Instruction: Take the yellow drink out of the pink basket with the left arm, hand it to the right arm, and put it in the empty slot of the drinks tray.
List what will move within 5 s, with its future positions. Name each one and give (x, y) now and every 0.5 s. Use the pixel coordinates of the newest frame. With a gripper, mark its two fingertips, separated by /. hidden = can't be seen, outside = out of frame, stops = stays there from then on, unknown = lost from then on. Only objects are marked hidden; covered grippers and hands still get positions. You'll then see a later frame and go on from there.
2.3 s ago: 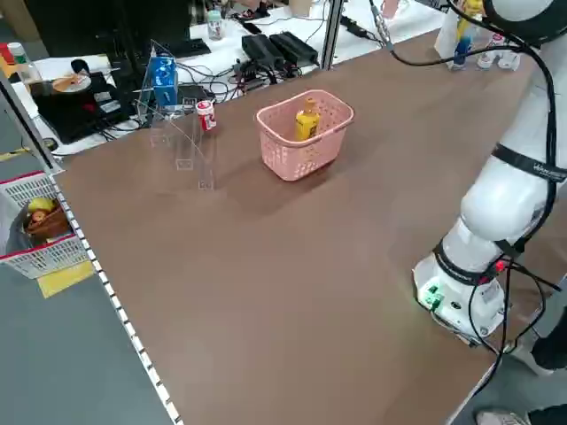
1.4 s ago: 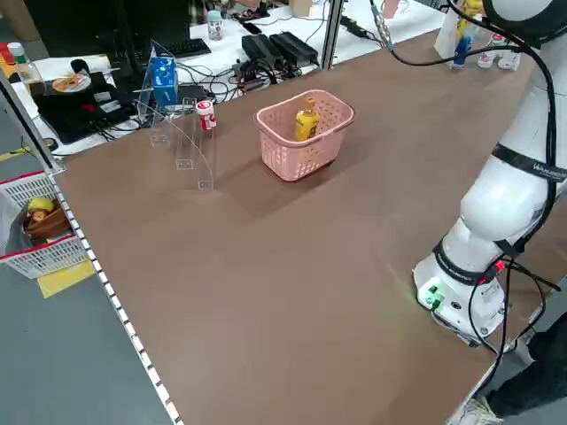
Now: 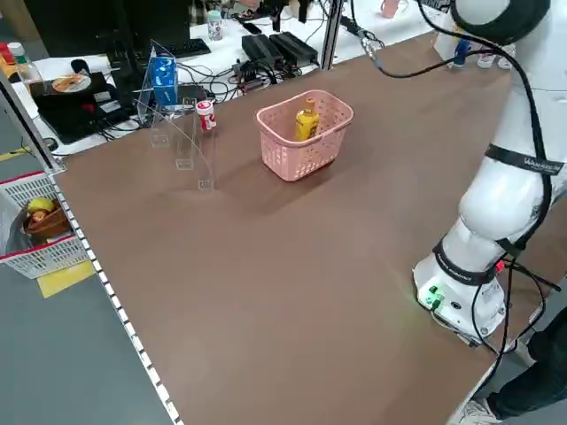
left gripper: (276, 26)/(302, 22) (276, 37)/(301, 33) (283, 61)/(303, 53) (287, 73)/(306, 63) (289, 80)/(308, 69) (292, 88)/(310, 75) (294, 96)/(313, 83) (297, 103)/(315, 91) (300, 108)/(317, 96) stops

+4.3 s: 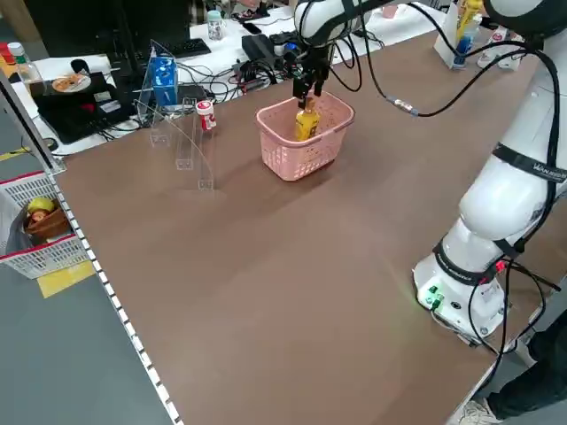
yellow drink bottle: (305, 132) (305, 132) (305, 132) (305, 131) (306, 130) (304, 124) (302, 117) (299, 111) (305, 92) (311, 74) (321, 59)
left gripper: (301, 109)/(318, 97) (303, 109)/(317, 98) (304, 108)/(316, 99) (305, 108)/(314, 100) (307, 107)/(313, 101) (305, 100)/(312, 94) (304, 93)/(310, 86) (302, 86)/(309, 79) (308, 65)/(315, 58) (313, 44)/(321, 37) (323, 27)/(331, 20)

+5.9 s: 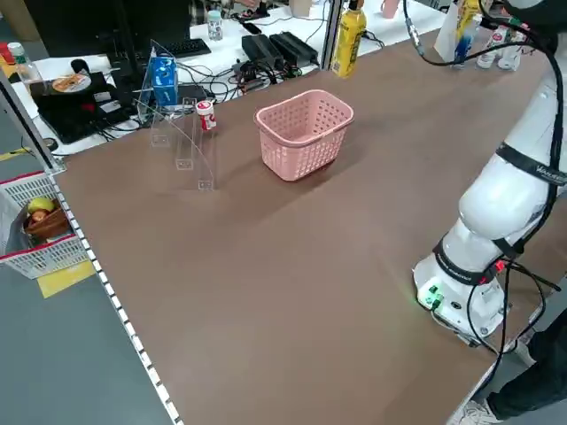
yellow drink bottle: (349, 40) (366, 45) (383, 50) (397, 58) (405, 67) (410, 77) (409, 83) (408, 89) stops
left gripper: (353, 9)/(359, 3) (370, 15)/(376, 9) (387, 21)/(392, 15) (403, 31)/(408, 25) (412, 42)/(416, 37) (417, 54)/(422, 48) (416, 62)/(421, 56) (416, 69)/(420, 63) outside outside outside

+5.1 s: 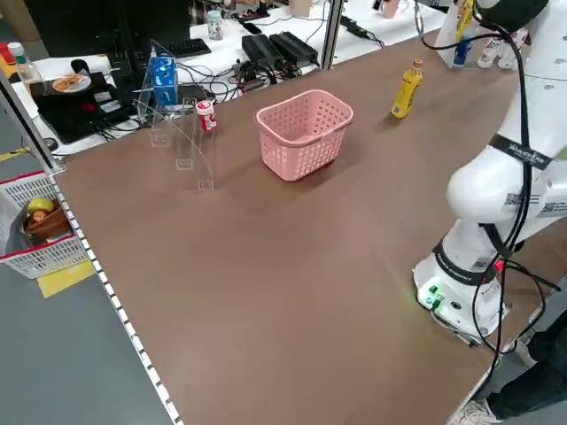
right gripper: outside outside outside outside outside outside outside (440, 27)/(453, 24) (433, 37)/(445, 34) (423, 50)/(436, 46) (414, 62)/(426, 58)

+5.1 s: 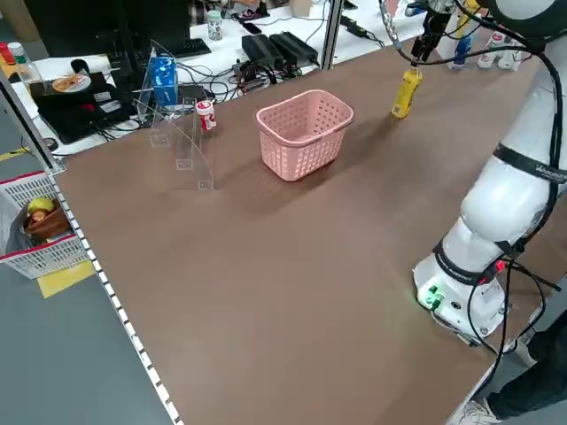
yellow drink bottle: (408, 90) (408, 90) (408, 90) (408, 90) (408, 90) (412, 83) (437, 52) (461, 28) (484, 8) hidden hidden
right gripper: (412, 65)/(424, 60) (411, 67)/(423, 61) (410, 69)/(422, 63) (410, 69)/(421, 63) (411, 68)/(419, 63) (417, 62)/(423, 56) (442, 29)/(448, 24) outside outside outside outside

